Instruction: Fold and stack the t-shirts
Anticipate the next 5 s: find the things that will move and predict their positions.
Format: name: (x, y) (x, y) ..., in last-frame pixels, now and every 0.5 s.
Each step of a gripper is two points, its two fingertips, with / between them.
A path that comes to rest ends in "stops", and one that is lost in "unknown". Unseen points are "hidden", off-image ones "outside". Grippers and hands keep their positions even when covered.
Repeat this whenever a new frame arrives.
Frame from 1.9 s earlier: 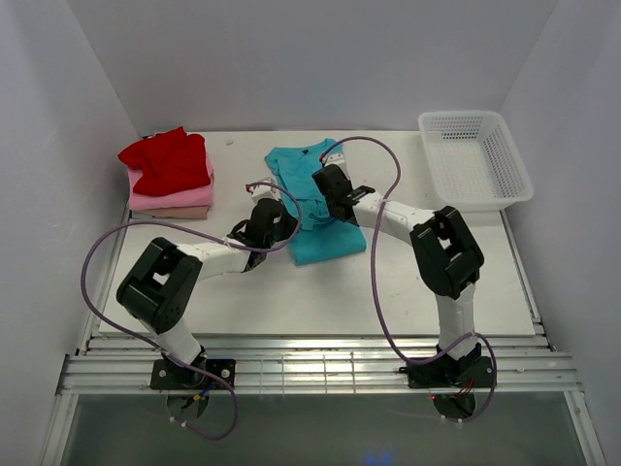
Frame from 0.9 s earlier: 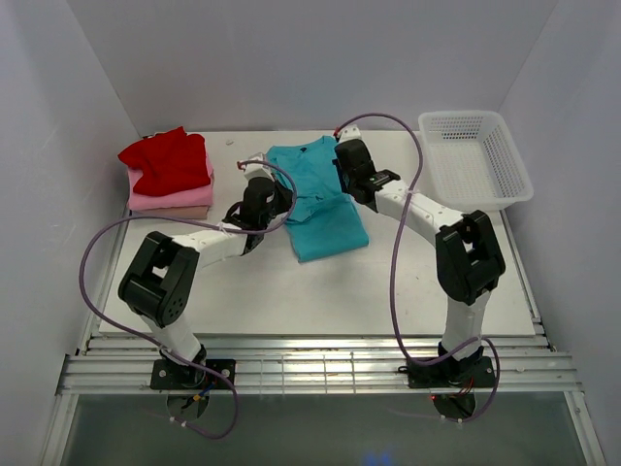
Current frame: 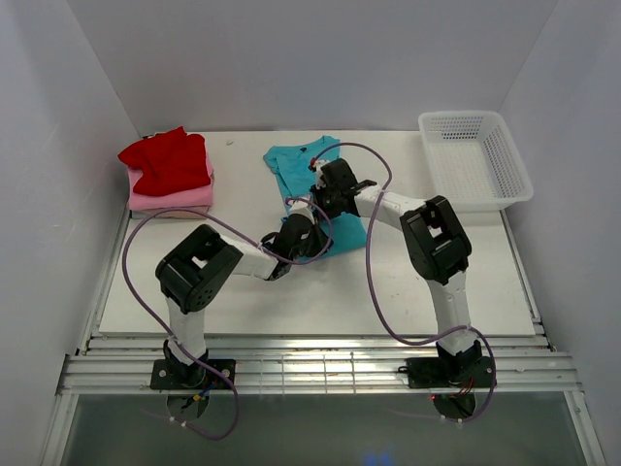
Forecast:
teal t-shirt: (316, 198) (316, 215) (316, 225) (315, 225) (315, 225) (315, 227) (316, 236) (316, 246) (316, 251) (316, 241) (315, 230)
robot's left gripper: (332, 241)/(332, 241) (324, 262)/(324, 262) (320, 282)/(320, 282) (298, 262)/(322, 263) (275, 281)/(300, 280) (276, 286)/(300, 284) (288, 286)/(289, 286) (292, 297)/(292, 297) (298, 312)/(298, 312) (289, 288)/(289, 288) (288, 250)/(288, 250)
robot's right gripper: (317, 216)/(317, 216) (313, 202)/(313, 202) (339, 221)/(345, 219) (343, 278)/(359, 272) (348, 280)/(365, 275) (347, 280)/(358, 277) (349, 279)/(351, 279) (352, 291)/(353, 291) (351, 308)/(352, 308) (353, 280)/(354, 280) (352, 241)/(352, 241)

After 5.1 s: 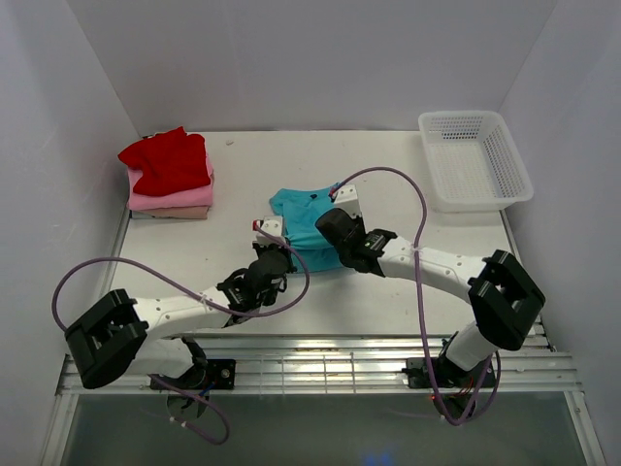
teal t-shirt: (315, 228) (317, 226) (318, 222) (317, 216) (316, 214) stops
robot's left gripper: (288, 241)/(288, 241) (286, 220)/(286, 220) (290, 213)/(290, 213) (277, 181)/(293, 181) (289, 192)/(289, 192) (311, 212)/(311, 212) (312, 226)/(312, 226) (279, 200)/(296, 200) (276, 223)/(297, 221) (278, 222)/(298, 219) (302, 217)/(321, 215)
robot's right gripper: (350, 233)/(351, 233) (343, 211)/(343, 210) (342, 201)/(343, 201) (337, 178)/(348, 175) (337, 179)/(337, 178) (315, 201)/(315, 201) (311, 195)/(311, 195) (324, 186)/(324, 186) (326, 224)/(327, 223) stops

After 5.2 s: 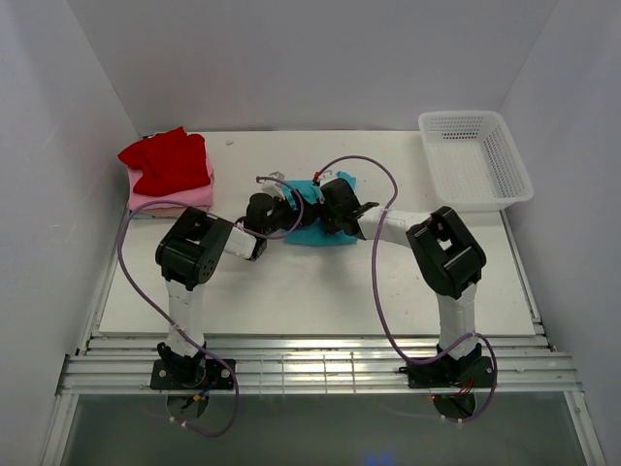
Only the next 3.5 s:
teal t-shirt: (320, 211) (304, 207) (288, 203) (241, 164) (200, 135) (178, 150) (172, 151) (172, 157)
robot's left gripper: (304, 215)/(322, 213) (314, 214)/(314, 214) (276, 195)/(277, 195) (232, 151)/(233, 151) (193, 120)/(194, 120) (154, 142)/(155, 142) (151, 156)/(152, 156) (132, 155)/(158, 145)
robot's right gripper: (324, 225)/(324, 225) (325, 231)/(328, 230) (348, 219)/(356, 217) (357, 237)/(365, 234) (357, 247)/(364, 244) (358, 254)/(365, 251) stops

